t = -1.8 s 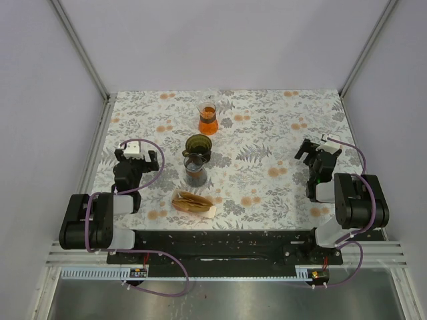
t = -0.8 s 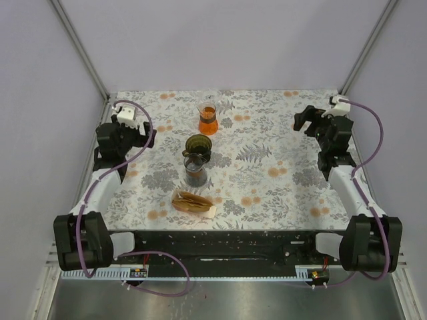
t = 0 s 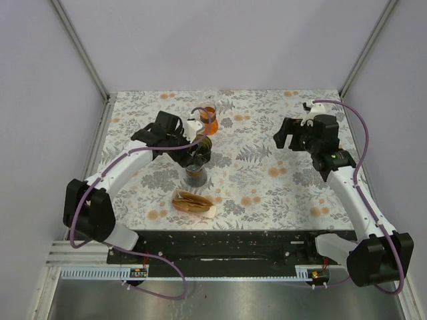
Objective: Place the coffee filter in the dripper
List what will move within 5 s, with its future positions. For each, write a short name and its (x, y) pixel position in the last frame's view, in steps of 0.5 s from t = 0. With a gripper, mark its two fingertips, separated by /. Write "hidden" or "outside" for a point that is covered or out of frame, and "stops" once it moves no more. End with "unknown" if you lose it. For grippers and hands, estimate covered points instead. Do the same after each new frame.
grey glass server: (195, 171) (207, 173) (224, 171) (232, 170) stops
dark green dripper: (198, 149) (198, 149) (198, 149) (198, 149) (198, 149) (200, 148) (203, 148) (213, 150) (224, 153) (233, 155) (234, 154)
robot's left gripper: (184, 153)/(194, 163) (204, 160)/(204, 160) (233, 156)/(233, 156) (230, 153)/(233, 159) (181, 122)/(193, 135) (177, 144)/(185, 155) (187, 152)/(188, 154) (191, 151)/(192, 153) (211, 153)/(212, 156) (213, 158)/(214, 160) (216, 156)/(217, 158)

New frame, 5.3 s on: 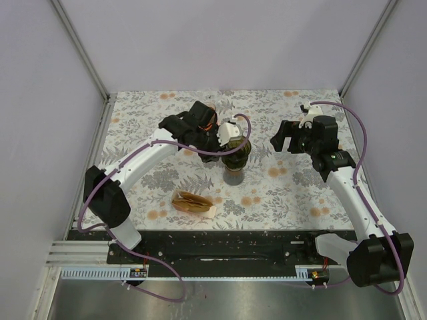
robot's left gripper: (216, 152)/(218, 160) (211, 141)/(217, 161) (162, 149)/(176, 167) (149, 152)/(166, 166) (148, 151)/(165, 164) (148, 151)/(165, 164) (148, 151)/(165, 164) (149, 151)/(166, 165) (159, 165)/(171, 177) (170, 177)/(176, 183) (172, 180)/(176, 183)
robot's right gripper: (271, 140)/(292, 140) (269, 142)/(287, 141) (209, 178)/(216, 164) (196, 192)/(200, 182) (195, 196)/(198, 189) (196, 197)/(197, 194) (198, 195)/(198, 195) (196, 191)/(196, 191) (197, 192)/(197, 192) (197, 191)/(198, 189) (193, 187)/(194, 185)

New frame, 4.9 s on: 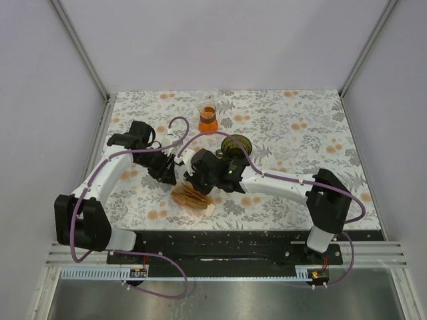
brown paper coffee filter: (197, 193) (197, 193) (202, 188) (207, 151) (214, 126) (218, 122) (218, 123) (215, 125) (214, 127) (224, 136) (232, 144)
robot's left gripper: (172, 180)/(176, 183) (172, 180)/(176, 184) (169, 175)/(177, 182) (164, 130)/(177, 144) (193, 116)/(212, 138) (199, 108)/(214, 122) (203, 109)/(218, 120) (210, 120)/(210, 120) (206, 120)/(206, 120) (216, 130)/(216, 130) (219, 138)/(220, 139)
robot's right gripper: (195, 188)/(197, 187) (193, 187)/(193, 187) (199, 181)/(199, 181) (209, 145)/(209, 145) (219, 118)/(219, 118) (225, 115)/(225, 115) (221, 116)/(221, 116) (226, 118)/(227, 118) (223, 125)/(224, 125) (242, 126)/(242, 126) (246, 142)/(246, 142)

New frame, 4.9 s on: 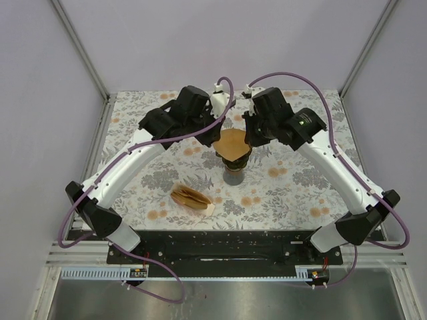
robot's left gripper: (219, 138)/(219, 138) (223, 144)/(223, 144) (223, 143)/(223, 143) (222, 143)/(224, 145) (215, 128)/(225, 137) (221, 133)/(230, 141) (225, 134)/(230, 138) (225, 134)/(231, 140) (221, 140)/(224, 143) (222, 141)/(225, 144) (223, 139)/(228, 144)
robot's right gripper: (246, 141)/(246, 141) (247, 143)/(247, 143) (244, 140)/(246, 139) (244, 140)/(244, 140) (243, 142)/(243, 142) (243, 142)/(243, 142) (242, 142)/(242, 142) (240, 143)/(240, 143) (239, 142)/(239, 142) (236, 144)/(236, 144) (234, 144)/(234, 144)

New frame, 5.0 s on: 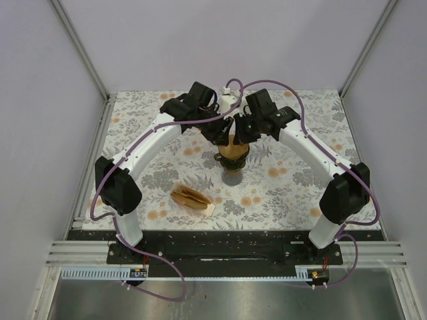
robot's left gripper: (223, 139)/(228, 144) (226, 138)/(231, 143) (229, 139)/(230, 140) (230, 137)/(230, 138) (230, 135)/(230, 136) (230, 134)/(230, 135) (226, 138)/(227, 138) (227, 139)/(227, 139) (227, 139)/(227, 140) (226, 139)/(226, 140) (226, 140)/(229, 142)
robot's right gripper: (234, 143)/(234, 143) (234, 144)/(234, 144) (233, 145)/(233, 145) (234, 144)/(238, 143) (235, 146)/(243, 143) (234, 147)/(245, 143) (234, 143)/(246, 138) (233, 138)/(249, 130) (230, 143)/(242, 134) (229, 143)/(234, 139) (232, 146)/(234, 144)

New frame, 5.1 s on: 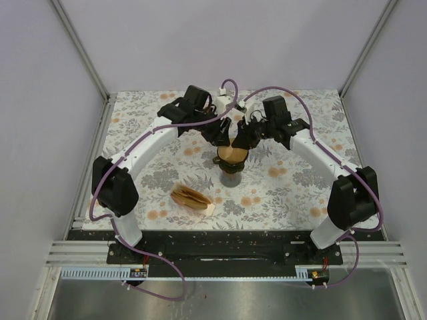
glass carafe with orange liquid: (208, 119) (208, 119) (208, 119) (208, 119) (208, 119) (208, 119) (208, 120) (200, 128) (176, 145) (178, 151) (178, 151)
robot's left gripper: (224, 138)/(230, 144) (215, 133)/(225, 143) (214, 133)/(224, 144) (205, 123)/(217, 134) (182, 115)/(197, 122) (186, 96)/(204, 97) (193, 110)/(202, 110) (193, 123)/(197, 124) (167, 141)/(171, 142) (165, 140)/(177, 141) (159, 125)/(175, 130)
robot's right gripper: (232, 146)/(234, 144) (231, 148)/(237, 142) (231, 147)/(240, 137) (235, 137)/(247, 126) (249, 131)/(266, 121) (260, 133)/(281, 126) (261, 135)/(282, 127) (261, 135)/(282, 127) (261, 135)/(282, 127) (263, 138)/(284, 130) (265, 131)/(287, 125)

